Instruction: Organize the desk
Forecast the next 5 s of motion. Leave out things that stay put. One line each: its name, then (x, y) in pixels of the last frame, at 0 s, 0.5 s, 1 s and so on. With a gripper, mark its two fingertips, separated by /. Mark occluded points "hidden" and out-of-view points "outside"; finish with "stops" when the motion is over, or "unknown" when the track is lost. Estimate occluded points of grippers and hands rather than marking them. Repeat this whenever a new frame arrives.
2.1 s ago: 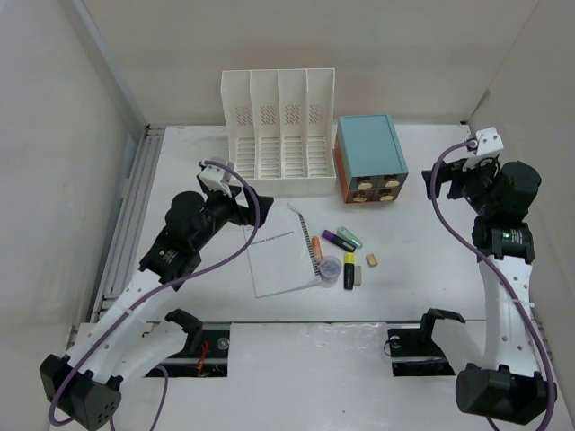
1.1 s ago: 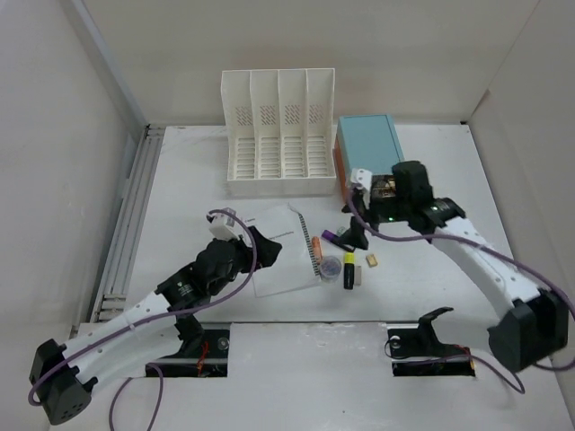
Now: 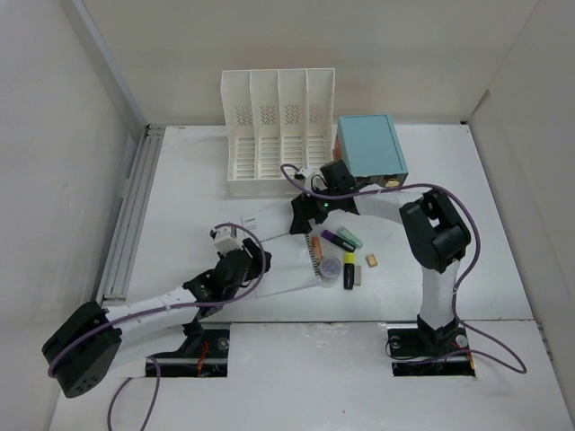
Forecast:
white spiral notebook: (280, 251) (280, 250) (284, 244) (285, 248) (288, 248) (286, 241) (286, 160) (287, 123) (289, 113) (291, 108) (292, 113)
clear round tub of paper clips: (330, 268) (330, 268) (337, 263) (340, 259) stops
robot's left gripper: (255, 258)/(268, 253) (264, 257)/(275, 253) (253, 246)/(274, 238) (244, 261)/(266, 254) (270, 248)/(273, 247) (270, 248)/(271, 248) (270, 161)/(271, 161) (285, 141)/(287, 141) (291, 123)/(293, 123) (292, 128)/(293, 128) (291, 132)/(293, 132)
robot's right gripper: (290, 232)/(303, 219) (293, 231)/(293, 231) (296, 225)/(296, 225) (299, 227)/(299, 227) (301, 231)/(301, 231) (306, 236)/(299, 223) (347, 166)/(363, 138) (388, 162)/(412, 142) (385, 163)/(408, 142) (382, 167)/(404, 147) (381, 169)/(402, 148)

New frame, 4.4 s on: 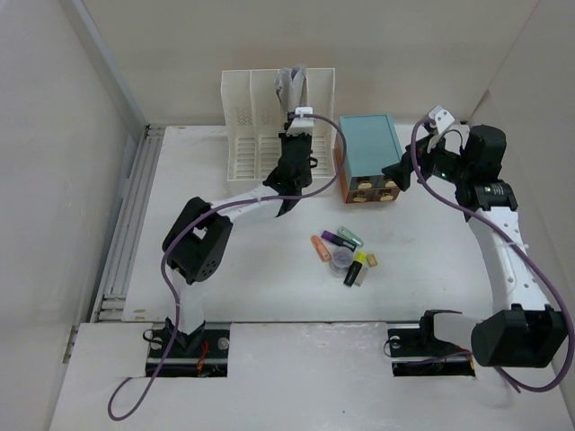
white spiral notebook: (291, 107) (292, 112) (292, 116) (292, 132) (291, 136) stops
small clear drawer with gold handle: (383, 174) (383, 174) (383, 174) (383, 174) (383, 174) (383, 174) (383, 174) (383, 174) (384, 176) (388, 182) (392, 190)
robot's left gripper: (291, 125)/(293, 125) (291, 132)/(292, 132) (293, 130)/(294, 130) (288, 137)/(300, 136) (272, 121)/(298, 118) (269, 129)/(298, 133) (268, 197)/(295, 202) stops
robot's right gripper: (382, 167)/(404, 147) (381, 168)/(402, 148) (380, 171)/(400, 151) (379, 171)/(399, 151) (379, 171)/(399, 151) (383, 188)/(409, 169) (382, 196)/(406, 186) (383, 197)/(405, 195) (377, 186)/(397, 187) (383, 187)/(394, 188) (386, 209)/(398, 209)

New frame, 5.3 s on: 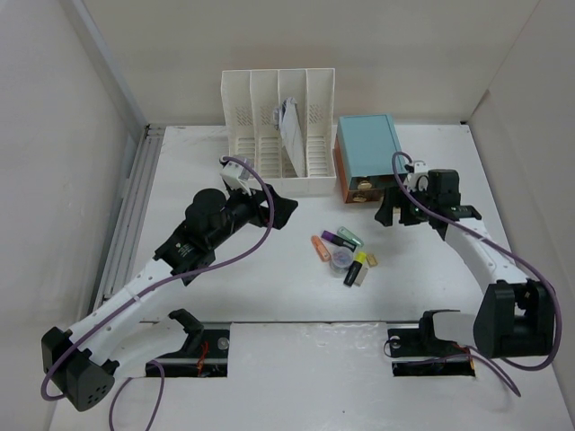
clear round tub of paper clips: (341, 259) (341, 259) (341, 259) (341, 259) (341, 259) (341, 259) (341, 260) (354, 232) (366, 203) (382, 186) (388, 190)
robot's right gripper: (376, 216)/(400, 213) (374, 217)/(398, 211) (337, 226)/(353, 200) (336, 259)/(346, 232) (331, 264)/(339, 237) (335, 267)/(340, 240) (334, 273)/(338, 247) (333, 271)/(337, 254) (347, 215)/(356, 195) (387, 185)/(406, 172) (388, 194)/(406, 182)

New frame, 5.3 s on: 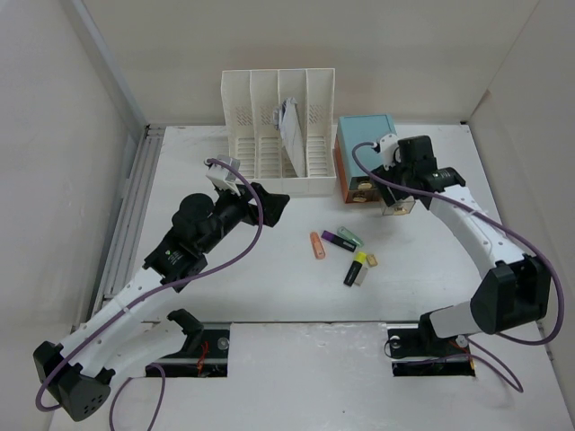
small clear drawer with gold handle: (394, 194) (394, 194) (394, 193) (388, 183) (383, 174) stops
robot's left gripper: (260, 187)/(287, 195) (260, 187)/(287, 195) (260, 187)/(287, 196) (260, 187)/(287, 196) (274, 193)/(299, 199) (295, 204)/(314, 204) (299, 204)/(316, 204) (303, 207)/(319, 206) (346, 207)/(360, 204) (352, 196)/(368, 188) (356, 189)/(368, 181)
robot's right gripper: (386, 194)/(407, 180) (398, 180)/(398, 180) (392, 214)/(392, 214) (390, 202)/(390, 202) (396, 186)/(396, 186) (399, 188)/(399, 188) (397, 180)/(397, 180) (396, 184)/(397, 182) (400, 148)/(423, 135) (397, 164)/(416, 154) (398, 163)/(416, 154)

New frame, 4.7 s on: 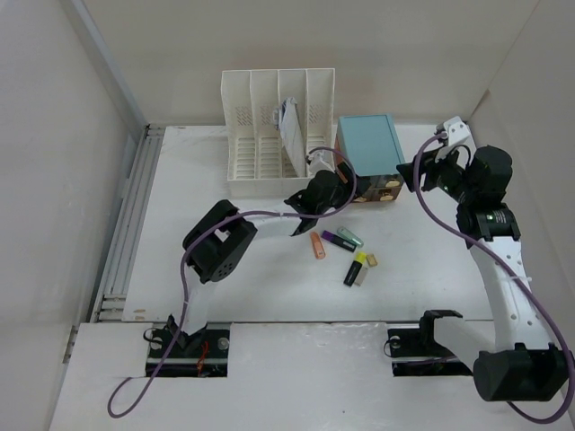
small clear drawer with gold handle: (360, 175) (360, 175) (360, 175) (364, 185) (366, 192) stops
robot's left gripper: (354, 192)/(369, 184) (360, 187)/(372, 179) (363, 187)/(370, 182) (368, 207)/(375, 203) (359, 224)/(380, 214) (332, 219)/(333, 219) (192, 222)/(223, 223) (188, 224)/(219, 225) stops
robot's right gripper: (398, 164)/(416, 154) (398, 164)/(416, 155) (398, 165)/(416, 155) (398, 165)/(416, 155) (398, 165)/(416, 156) (388, 190)/(400, 174) (327, 241)/(330, 219) (323, 236)/(330, 217) (323, 238)/(330, 220) (326, 244)/(331, 230) (325, 239)/(327, 232)

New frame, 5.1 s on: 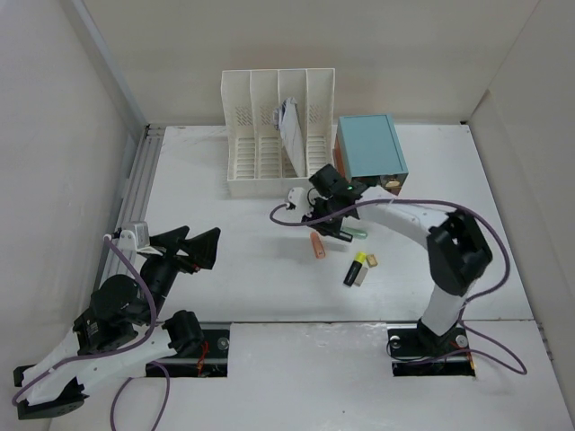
purple-capped black highlighter: (335, 233) (368, 185) (369, 185) (367, 187) (369, 188) (367, 188) (366, 188) (366, 189) (366, 192) (367, 195) hidden
robot's right gripper: (322, 233)/(324, 226) (353, 185)/(355, 177) (353, 184)/(354, 176) (353, 186)/(354, 178) (359, 175)/(359, 175) (350, 186)/(350, 186) (345, 174)/(345, 174) (348, 173)/(348, 173) (354, 186)/(354, 186) (354, 192)/(354, 192) (341, 234)/(339, 223)

